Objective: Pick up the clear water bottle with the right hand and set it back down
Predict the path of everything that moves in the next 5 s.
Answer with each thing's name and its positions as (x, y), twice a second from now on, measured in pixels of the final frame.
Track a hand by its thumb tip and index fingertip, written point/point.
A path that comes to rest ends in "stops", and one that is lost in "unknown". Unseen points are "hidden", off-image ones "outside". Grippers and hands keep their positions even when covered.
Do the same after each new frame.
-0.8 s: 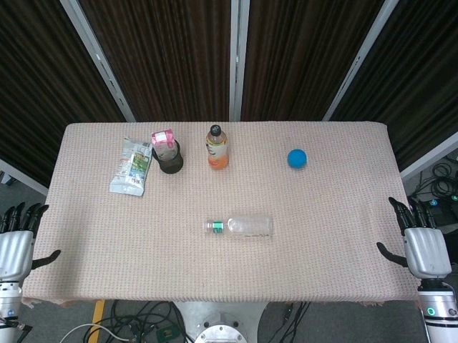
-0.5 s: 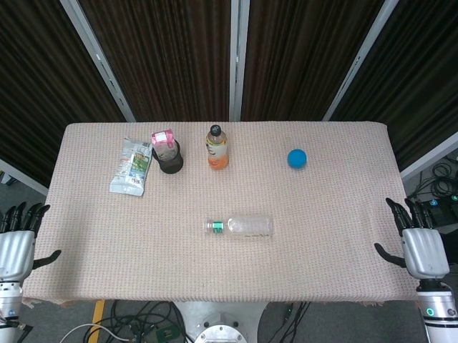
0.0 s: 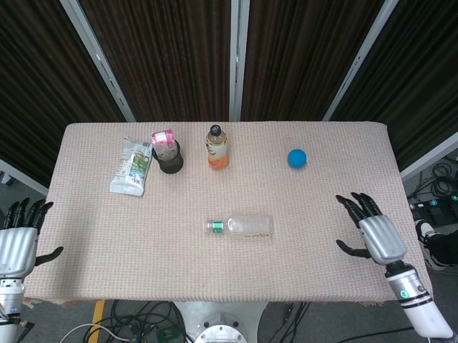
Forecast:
clear water bottle: (240, 226) (240, 226) (240, 226) (238, 222) (225, 209) (214, 210) (206, 211) stops
white bottle cap: (206, 227) (206, 227) (206, 227) (205, 223) (187, 207) (174, 208) (166, 208) stops
left robot hand: (63, 247)/(53, 202) (63, 247)/(54, 202) (64, 247)/(57, 202) (71, 243)/(64, 198) (124, 219)/(127, 175) (146, 216)/(149, 171) (160, 215)/(164, 168) (162, 215)/(167, 168) stops
right robot hand: (337, 241)/(336, 196) (276, 235)/(262, 194) (254, 238)/(239, 202) (247, 231)/(237, 209) (233, 222)/(225, 197) (223, 223)/(214, 197) (216, 223)/(206, 198) stops

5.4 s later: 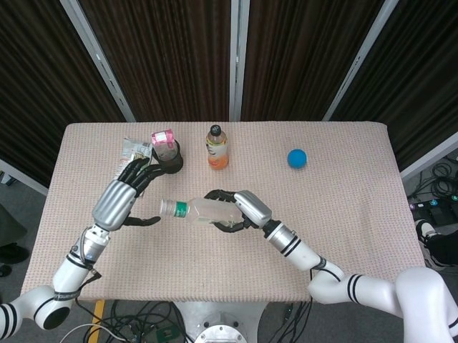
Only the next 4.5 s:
clear water bottle: (204, 211) (206, 210) (208, 210) (208, 209) (208, 209) (209, 208) (219, 207) (237, 208) (235, 213) (236, 214)
white bottle cap: (163, 208) (165, 206) (166, 206) (166, 204) (166, 204) (164, 202) (154, 203) (133, 209) (122, 209) (122, 209)
left robot hand: (160, 218)/(165, 170) (162, 222)/(169, 184) (164, 217)/(170, 191) (165, 214)/(171, 193) (165, 214)/(170, 196) (165, 211)/(169, 194) (154, 212)/(157, 195) (141, 221)/(147, 196) (129, 223)/(134, 183) (110, 214)/(107, 171)
right robot hand: (214, 223)/(205, 197) (215, 223)/(206, 197) (216, 222)/(207, 197) (216, 222)/(207, 197) (216, 221)/(207, 196) (217, 220)/(208, 195) (227, 219)/(218, 195) (247, 218)/(236, 195) (248, 220)/(236, 194) (253, 218)/(238, 186)

